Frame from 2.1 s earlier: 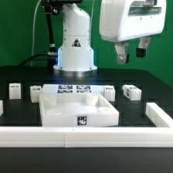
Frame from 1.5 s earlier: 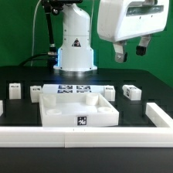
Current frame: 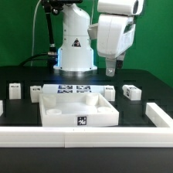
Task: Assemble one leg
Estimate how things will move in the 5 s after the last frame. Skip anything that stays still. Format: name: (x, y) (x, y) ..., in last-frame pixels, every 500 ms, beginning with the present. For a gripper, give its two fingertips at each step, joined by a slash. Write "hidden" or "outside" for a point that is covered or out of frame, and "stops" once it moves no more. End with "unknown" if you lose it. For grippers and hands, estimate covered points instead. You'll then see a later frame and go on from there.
white square tabletop: (77, 109) (77, 109) (77, 109) (77, 109) (77, 109) (77, 109) (77, 110) (78, 110) (87, 111) (104, 113) (121, 117)
gripper: (112, 74)/(118, 68) (108, 79)/(108, 73) (104, 81)/(100, 75) (105, 85)/(99, 80) (78, 91)/(73, 84) (73, 104)/(69, 95) (72, 103)/(70, 98) (71, 101)/(71, 100) (77, 101)/(77, 100) (102, 104)/(102, 103) (115, 109)/(115, 108)

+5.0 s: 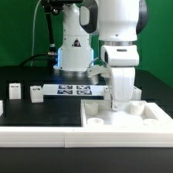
gripper: (115, 109)/(115, 108) (116, 110)/(114, 107) (117, 113)/(113, 104) (118, 102)/(115, 94) (126, 84)/(127, 80) (125, 83)/(135, 80) (130, 85)/(149, 82) (129, 86)/(151, 83) (128, 87)/(150, 85) (127, 89)/(148, 88) (127, 91)/(148, 89)

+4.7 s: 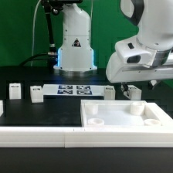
white table leg with tags: (132, 92) (132, 92) (132, 92) (134, 86) (136, 75) (137, 68) (137, 69) (136, 71) (136, 74) (134, 77) (135, 79)
gripper: (127, 91)/(148, 89) (127, 93)/(147, 91) (128, 96)/(144, 94) (131, 96)/(141, 95) (133, 89)/(143, 88) (136, 66)/(146, 64) (135, 74)/(145, 72) (135, 65)/(146, 63) (134, 66)/(145, 65) (130, 65)/(142, 64) (131, 67)/(143, 66)

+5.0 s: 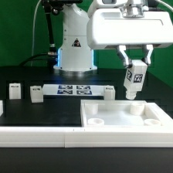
white table leg with tags: (135, 79) (151, 79) (153, 85) (155, 92) (156, 99) (154, 103) (154, 105) stops
gripper: (131, 67)/(143, 66) (145, 65)/(158, 64) (149, 73)/(162, 72) (151, 78)/(164, 78) (151, 86)/(165, 85) (149, 92)/(162, 91) (147, 94)/(160, 92) (139, 95)/(167, 92) (141, 85)/(169, 83) (143, 90)/(171, 86) (142, 92)/(170, 86)

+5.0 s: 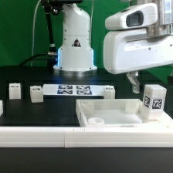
gripper: (142, 92)/(170, 86) (139, 94)/(168, 87) (139, 94)/(168, 87) (147, 92)/(161, 89) (147, 92)/(161, 89) (146, 91)/(161, 90) (147, 91)/(161, 92) (142, 91)/(170, 93) (141, 92)/outside (143, 96)/outside (142, 98)/(169, 92)

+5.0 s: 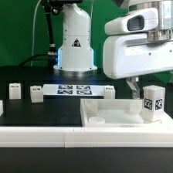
white table leg with tags: (153, 105) (153, 106) (152, 106) (153, 107) (154, 107) (155, 108) (156, 108) (156, 108) (154, 108) stops
gripper: (142, 98)/(169, 92) (149, 96)/(161, 94) (146, 96)/(161, 95) (146, 96)/(160, 97) (149, 96)/(160, 98) (143, 95)/(166, 98) (139, 97)/outside (137, 99)/(170, 97) (142, 100)/(165, 98) (146, 99)/(161, 99) (147, 99)/(163, 100)

